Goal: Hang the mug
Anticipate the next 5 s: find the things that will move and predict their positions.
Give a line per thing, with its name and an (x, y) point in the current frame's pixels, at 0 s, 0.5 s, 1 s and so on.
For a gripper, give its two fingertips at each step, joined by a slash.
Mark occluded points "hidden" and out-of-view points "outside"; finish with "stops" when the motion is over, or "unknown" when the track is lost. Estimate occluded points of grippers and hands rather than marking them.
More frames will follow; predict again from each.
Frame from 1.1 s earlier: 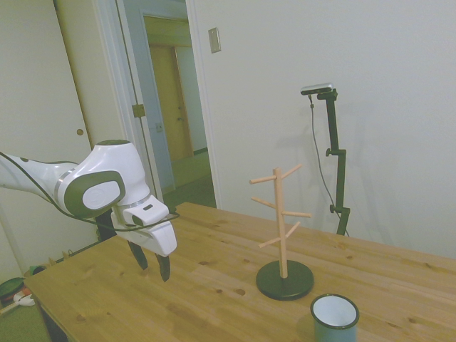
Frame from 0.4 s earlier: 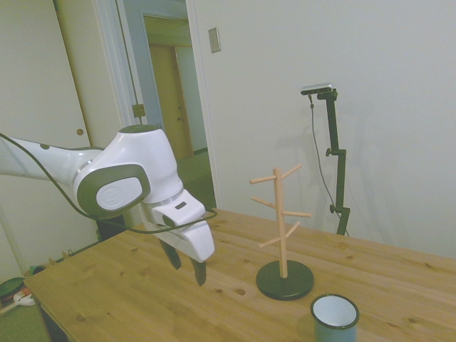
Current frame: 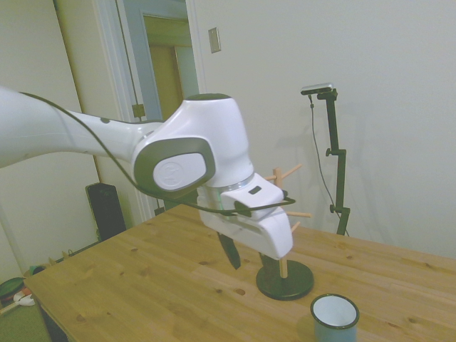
blue enamel mug: (335, 323) (335, 323) (335, 323) (335, 323) (335, 323) (335, 323) (334, 322) (332, 320) (331, 316) (329, 311) (312, 264)
gripper: (260, 283)/(232, 265) (326, 290)/(290, 270) (368, 312)/(326, 287) (376, 319)/(335, 294) (379, 336)/(338, 310) (377, 341)/(337, 316) (369, 341)/(332, 317) (358, 333)/(331, 317) (349, 327)/(337, 320) (344, 321)/(344, 320) (331, 266)/(331, 266)

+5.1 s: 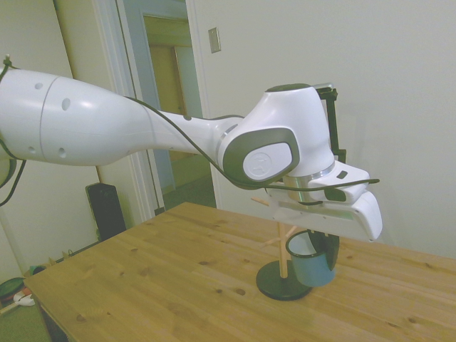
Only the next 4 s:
blue enamel mug: (311, 259) (311, 247) (307, 232) (300, 224) (291, 227) (289, 234) (291, 241) stops
gripper: (330, 264)/(330, 264) (330, 252)/(330, 252) (328, 231)/(328, 231) (319, 226)/(319, 226) (307, 231)/(307, 231) (302, 234)/(302, 234) (306, 246)/(303, 245) (324, 253)/(303, 247) (326, 268)/(295, 255)

